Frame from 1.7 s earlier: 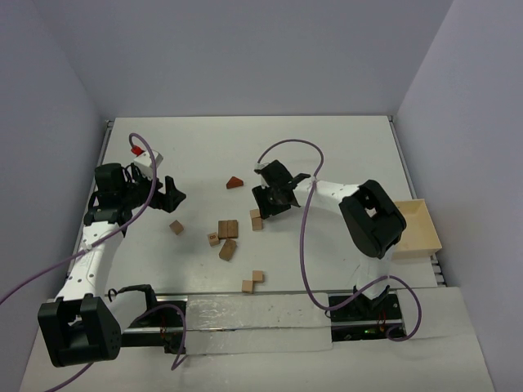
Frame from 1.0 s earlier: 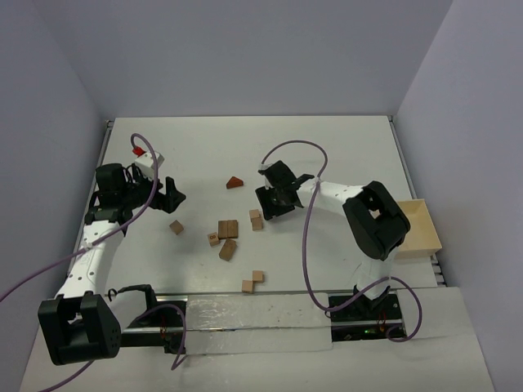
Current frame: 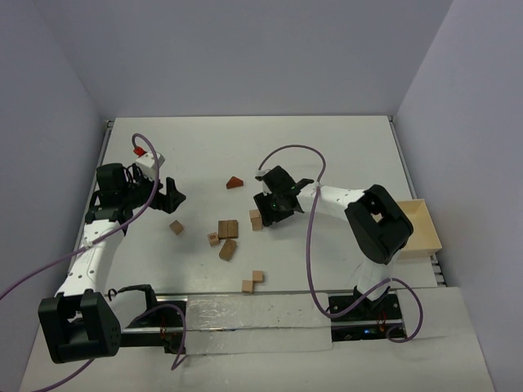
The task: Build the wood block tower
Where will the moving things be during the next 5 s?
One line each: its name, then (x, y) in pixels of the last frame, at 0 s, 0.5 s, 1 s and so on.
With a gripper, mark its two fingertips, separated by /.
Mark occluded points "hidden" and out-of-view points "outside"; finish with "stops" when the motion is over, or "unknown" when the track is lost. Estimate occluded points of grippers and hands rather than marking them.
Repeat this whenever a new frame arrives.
robot's left gripper: (164, 186)/(185, 196) (164, 186)/(185, 196) (164, 186)/(185, 196) (166, 189)/(186, 201) (195, 196)/(206, 217) (224, 201)/(225, 224) (224, 215)/(222, 238) (224, 218)/(223, 241) (222, 219)/(222, 236) (235, 191)/(238, 208) (246, 202)/(249, 217)
robot's right gripper: (264, 224)/(276, 218) (263, 225)/(276, 219) (261, 224)/(274, 219) (270, 227)/(283, 221) (283, 211)/(306, 205) (289, 202)/(311, 198) (290, 203)/(311, 200) (290, 204)/(311, 200) (290, 203)/(312, 200) (294, 199)/(315, 197) (303, 190)/(324, 190)

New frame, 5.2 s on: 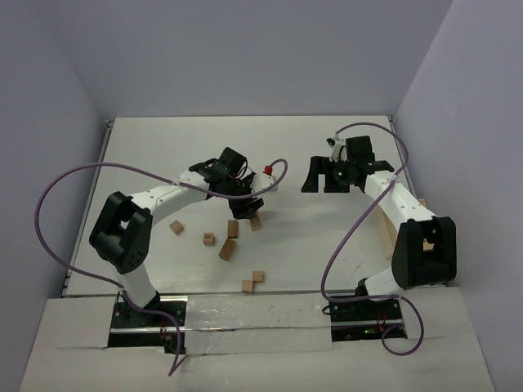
robot's left gripper: (250, 202)/(253, 217) (254, 203)/(257, 218) (253, 207)/(256, 223) (253, 208)/(256, 223) (254, 209)/(257, 225) (254, 209)/(257, 226) (253, 205)/(256, 228) (226, 171)/(234, 199) (215, 249)/(213, 268) (215, 254)/(213, 274) (209, 230)/(216, 252)
robot's right gripper: (303, 190)/(324, 190) (302, 190)/(323, 190) (302, 190)/(323, 191) (302, 190)/(323, 191) (302, 190)/(323, 191) (302, 191)/(322, 191) (301, 191)/(322, 192) (300, 191)/(321, 191) (280, 232)/(285, 227) (263, 273)/(265, 264) (255, 280)/(256, 271)

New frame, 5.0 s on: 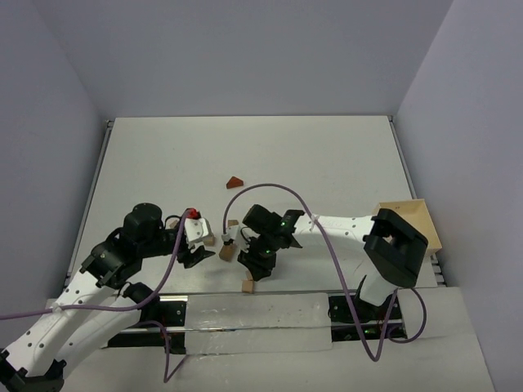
light wooden cube: (252, 275) (246, 272) (245, 275) (244, 275) (244, 275) hidden hidden hidden hidden (239, 270) (240, 271)
robot's left gripper: (209, 230)/(216, 252) (201, 217)/(212, 239) (199, 214)/(212, 238) (190, 205)/(210, 230) (179, 189)/(204, 209) (177, 186)/(203, 204) stops
robot's right gripper: (255, 280)/(256, 271) (251, 273)/(252, 268) (253, 279)/(254, 276) (251, 276)/(252, 270) (254, 286)/(255, 281) (252, 291)/(253, 287) (247, 290)/(249, 284) (244, 284)/(253, 260) (239, 277)/(247, 261) (239, 267)/(244, 260) (240, 268)/(242, 264)

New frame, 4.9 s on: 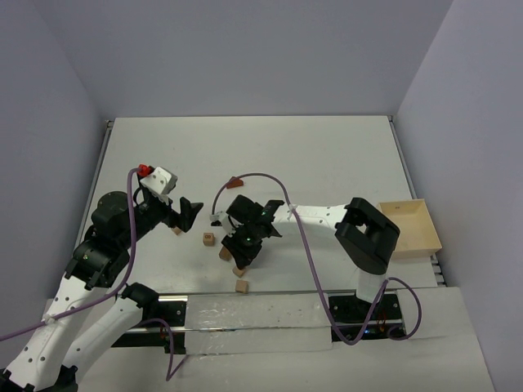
robot's right gripper: (239, 268)/(242, 262) (241, 269)/(242, 266) (243, 270)/(244, 267) (245, 272)/(246, 269) (242, 280)/(247, 263) (236, 273)/(246, 250) (236, 282)/(247, 256) (235, 289)/(245, 263) (236, 294)/(245, 267) (240, 291)/(247, 267) (243, 284)/(248, 265)

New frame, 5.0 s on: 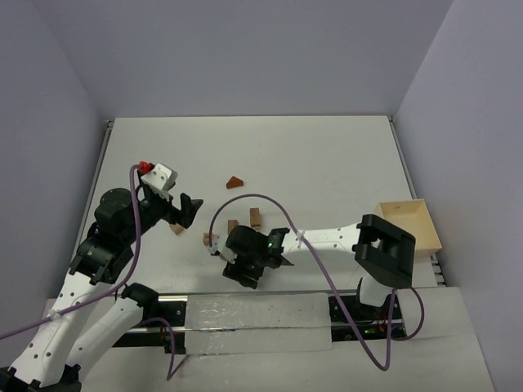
robot's left gripper: (176, 182)/(202, 199) (187, 182)/(210, 199) (183, 183)/(205, 193) (162, 159)/(186, 160) (163, 160)/(186, 160) (162, 160)/(186, 160) (162, 160)/(186, 160) (162, 160)/(186, 160) (161, 160)/(185, 160) (161, 159)/(185, 160) (174, 170)/(192, 187)
robot's right gripper: (244, 283)/(249, 264) (258, 204)/(259, 185) (263, 212)/(260, 194) (257, 216)/(255, 198) (257, 222)/(254, 205) (257, 225)/(254, 208) (255, 224)/(252, 207) (255, 224)/(252, 207) (255, 227)/(251, 204) (249, 218)/(247, 193) (256, 187)/(262, 158)

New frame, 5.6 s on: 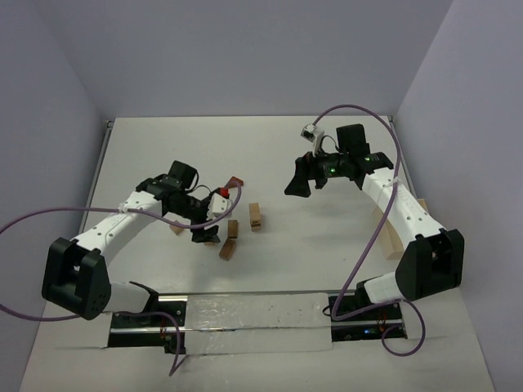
brown rectangular block: (228, 250) (228, 250) (228, 250) (231, 242) (238, 222) (245, 207) (249, 206) (252, 207) stops
robot's left gripper: (223, 217)/(220, 241) (231, 231)/(224, 254) (231, 234)/(225, 257) (230, 238)/(225, 255) (236, 213)/(235, 231) (242, 197)/(245, 214) (244, 197)/(247, 213) (247, 199)/(251, 215) (251, 197)/(255, 213) stops
robot's right gripper: (285, 191)/(298, 178) (285, 187)/(298, 175) (285, 187)/(298, 175) (285, 188)/(298, 175) (285, 186)/(298, 174) (288, 183)/(303, 170) (292, 178)/(309, 166) stops

